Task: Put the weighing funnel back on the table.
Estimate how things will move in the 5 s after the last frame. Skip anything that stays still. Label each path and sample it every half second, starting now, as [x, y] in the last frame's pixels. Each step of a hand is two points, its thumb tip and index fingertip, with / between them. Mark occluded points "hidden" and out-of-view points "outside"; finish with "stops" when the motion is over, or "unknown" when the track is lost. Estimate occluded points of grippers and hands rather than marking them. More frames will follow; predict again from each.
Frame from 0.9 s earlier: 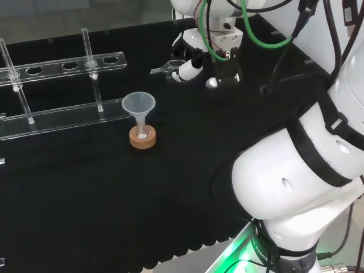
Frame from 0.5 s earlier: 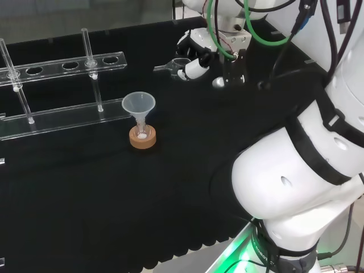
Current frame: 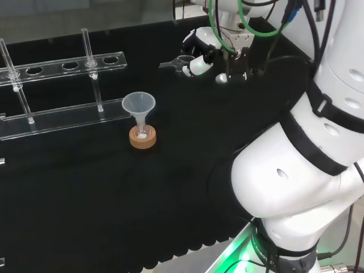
clear glass weighing funnel: [179, 63] [182, 61] [179, 69] [174, 79] [171, 88] [168, 94] [166, 98] [165, 100] [164, 101] [164, 104] [164, 106]
robot hand: [180, 71]/[184, 54] [183, 69]/[187, 53] [180, 75]/[183, 60] [176, 84]/[179, 70] [173, 93]/[176, 80] [171, 98]/[173, 85] [169, 102]/[171, 90] [167, 103]/[169, 91] [167, 104]/[167, 92] [167, 105]/[164, 93] [167, 104]/[160, 90]

